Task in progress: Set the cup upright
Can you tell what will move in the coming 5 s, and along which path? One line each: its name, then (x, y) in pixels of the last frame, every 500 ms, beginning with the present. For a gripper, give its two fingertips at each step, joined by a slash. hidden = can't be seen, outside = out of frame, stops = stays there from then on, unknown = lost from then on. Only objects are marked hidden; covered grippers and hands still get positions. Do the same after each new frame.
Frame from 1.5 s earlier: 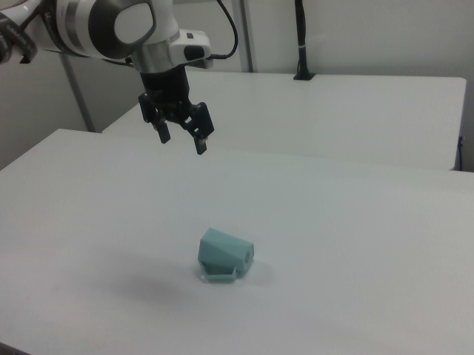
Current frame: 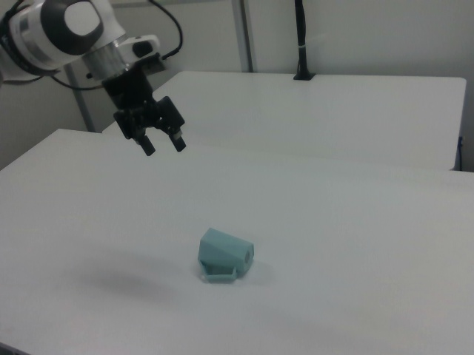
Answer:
teal hexagonal mug: (225, 255) (225, 255) (225, 255) (225, 255) (225, 255) (225, 255) (225, 255) (225, 255) (226, 255) (209, 242) (186, 220)
gripper: (180, 147)/(152, 152) (165, 164)/(145, 180) (167, 193)/(150, 214) (175, 208)/(162, 230) (183, 213)/(174, 235) (199, 219)/(191, 241) (206, 227)/(199, 248) (215, 240)/(212, 247) (219, 238)/(218, 241) (212, 233)/(210, 235) (184, 205)/(182, 206)

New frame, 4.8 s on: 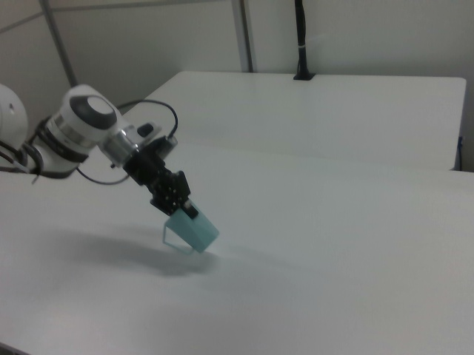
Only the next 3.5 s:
teal hexagonal mug: (191, 228) (179, 210) (172, 200) (181, 223) stops
gripper: (193, 216)/(191, 217) (183, 198)/(181, 198) (184, 200)/(182, 198) (193, 223)/(190, 222) (199, 226)/(186, 218) (202, 222)/(176, 208) (197, 186)/(167, 174) (200, 156)/(167, 145)

